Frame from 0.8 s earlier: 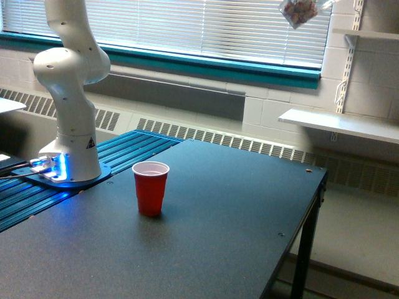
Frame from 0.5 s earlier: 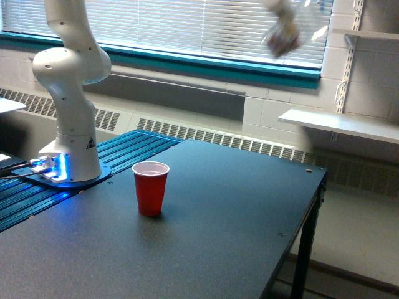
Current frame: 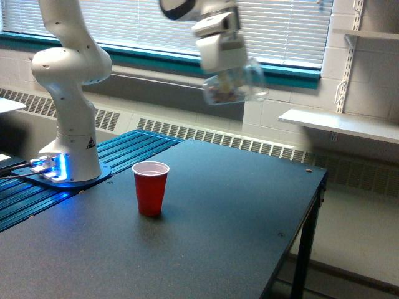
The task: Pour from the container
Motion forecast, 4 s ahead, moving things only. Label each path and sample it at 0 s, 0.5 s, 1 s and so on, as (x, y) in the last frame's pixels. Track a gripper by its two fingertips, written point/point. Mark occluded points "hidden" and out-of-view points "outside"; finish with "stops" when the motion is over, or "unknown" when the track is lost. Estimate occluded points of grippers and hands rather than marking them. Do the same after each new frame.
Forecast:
clear plastic container: (235, 84) (198, 91) (168, 97) (148, 101) (136, 107) (125, 114) (122, 119) (123, 123) (124, 126)
red plastic cup: (150, 188) (150, 188) (150, 188) (150, 188) (150, 188) (150, 188) (156, 196) (167, 210) (173, 219)
wrapped candy: (228, 97) (191, 100) (161, 104) (141, 107) (132, 115) (126, 124) (115, 163) (100, 220) (91, 255)
wrapped candy: (234, 96) (196, 99) (165, 101) (144, 104) (133, 111) (125, 118) (129, 153) (141, 207) (148, 239)
wrapped candy: (220, 98) (183, 101) (154, 102) (134, 103) (125, 109) (119, 115) (118, 144) (120, 189) (122, 216)
wrapped candy: (216, 93) (179, 96) (149, 99) (130, 101) (121, 106) (116, 112) (114, 140) (114, 183) (115, 209)
gripper: (233, 90)/(234, 89) (188, 98)/(190, 98) (163, 100)/(165, 100) (144, 105)/(146, 104) (127, 107)/(129, 106) (116, 111)/(119, 111) (114, 120)/(116, 119) (115, 124)/(118, 124) (117, 124)/(120, 124)

